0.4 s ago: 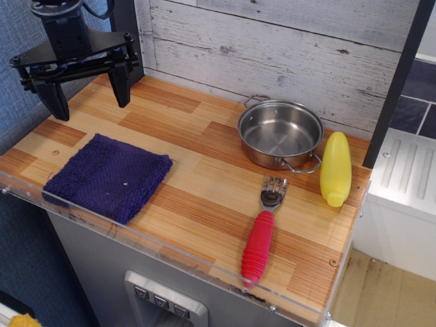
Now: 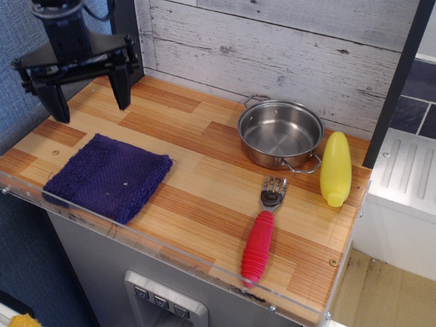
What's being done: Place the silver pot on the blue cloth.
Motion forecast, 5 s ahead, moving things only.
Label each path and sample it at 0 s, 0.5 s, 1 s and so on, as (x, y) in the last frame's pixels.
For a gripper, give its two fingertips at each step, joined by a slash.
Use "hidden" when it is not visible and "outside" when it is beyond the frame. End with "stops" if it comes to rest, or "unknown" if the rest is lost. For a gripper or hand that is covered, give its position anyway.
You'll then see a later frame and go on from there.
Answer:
silver pot: (281, 135) (281, 135) (281, 135) (282, 135) (284, 135) (293, 134) (282, 124) (249, 105) (172, 99) (114, 129) (104, 156)
yellow toy banana: (336, 169) (336, 169) (336, 169) (336, 169) (336, 169) (346, 175) (338, 171) (341, 170) (341, 168) (338, 171) (337, 174)
black robot gripper: (65, 122)/(124, 108) (122, 129)/(175, 113) (179, 136)/(227, 119) (215, 142)/(256, 130) (236, 149)/(270, 145) (248, 150)/(262, 147) (236, 140)/(247, 136) (199, 123)/(211, 119) (123, 120)/(136, 116) (66, 150)/(78, 146) (56, 177)/(68, 172)

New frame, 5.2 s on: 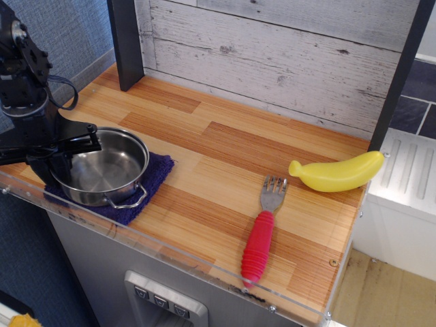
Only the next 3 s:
black robot gripper: (52, 187)/(65, 182) (41, 188)/(73, 183) (27, 181)/(83, 175) (27, 135)/(87, 131) (27, 108)/(89, 105) stops

